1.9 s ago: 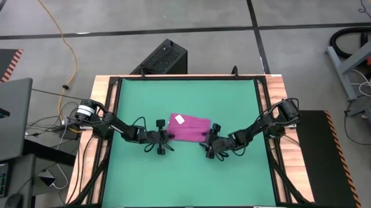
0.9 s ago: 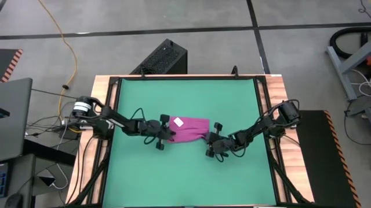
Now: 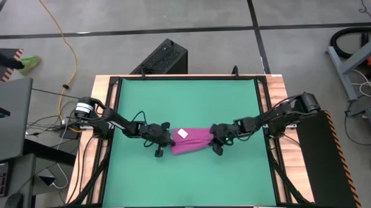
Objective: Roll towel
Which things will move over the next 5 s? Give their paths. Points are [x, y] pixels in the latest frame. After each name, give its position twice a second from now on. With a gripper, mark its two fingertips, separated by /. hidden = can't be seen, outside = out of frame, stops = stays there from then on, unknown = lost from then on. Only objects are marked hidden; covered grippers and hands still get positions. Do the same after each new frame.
magenta towel: [191, 140] [191, 139] [192, 138] [193, 137] [195, 136] [198, 134] [197, 134] [194, 136] stops
robot's left gripper: [174, 145]/[174, 145] [178, 131]/[178, 131] [179, 136]/[179, 136] [177, 137]/[177, 137] [176, 138]/[176, 138] [177, 131]/[177, 131] [178, 115]/[178, 115] [182, 116]/[182, 116] [182, 122]/[182, 122] [182, 127]/[182, 127] [185, 140]/[185, 140]
robot's right gripper: [209, 146]/[209, 145] [208, 143]/[208, 143] [208, 142]/[208, 142] [209, 139]/[210, 139] [212, 138]/[212, 138] [215, 140]/[216, 140] [214, 139]/[214, 139] [209, 137]/[209, 137] stops

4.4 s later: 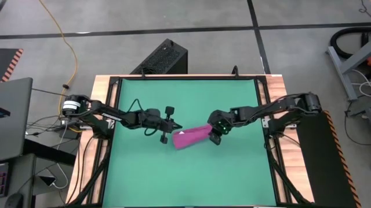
robot's left gripper: [182, 126]/[182, 126] [185, 138]/[185, 138] [184, 137]/[184, 137] [184, 141]/[184, 141] [183, 136]/[183, 136] [182, 133]/[182, 133] [181, 133]/[181, 133] [181, 132]/[181, 132] [180, 132]/[180, 132] [188, 127]/[188, 127] [185, 126]/[185, 126]
robot's right gripper: [209, 135]/[209, 135] [209, 135]/[209, 135] [209, 136]/[210, 135] [209, 134]/[209, 134] [209, 135]/[209, 134] [208, 132]/[209, 131] [206, 128]/[208, 124] [200, 129]/[200, 125] [199, 127]/[200, 127] [199, 125]/[199, 124] [198, 122]/[198, 122]

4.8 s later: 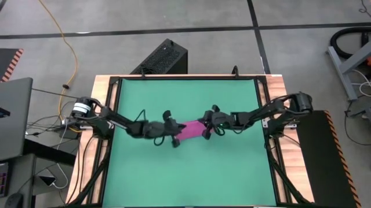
robot's left gripper: [186, 125]/[186, 125] [185, 128]/[185, 128] [180, 127]/[180, 127] [180, 125]/[180, 125] [183, 130]/[183, 130] [184, 132]/[184, 132] [181, 132]/[181, 132] [170, 124]/[170, 124] [150, 110]/[150, 110] [149, 112]/[149, 112] [150, 121]/[150, 121]
robot's right gripper: [197, 121]/[198, 120] [198, 123]/[198, 123] [199, 125]/[200, 125] [198, 127]/[198, 127] [196, 128]/[196, 127] [194, 131]/[194, 131] [190, 130]/[190, 129] [202, 122]/[202, 121] [236, 111]/[236, 110] [240, 113]/[240, 112] [234, 119]/[234, 118]

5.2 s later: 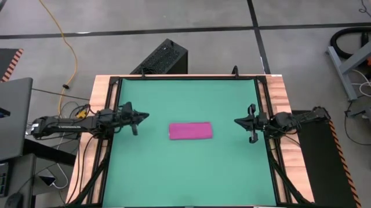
robot's left gripper: [149, 115]/[149, 115] [148, 123]/[148, 123] [144, 122]/[144, 122] stops

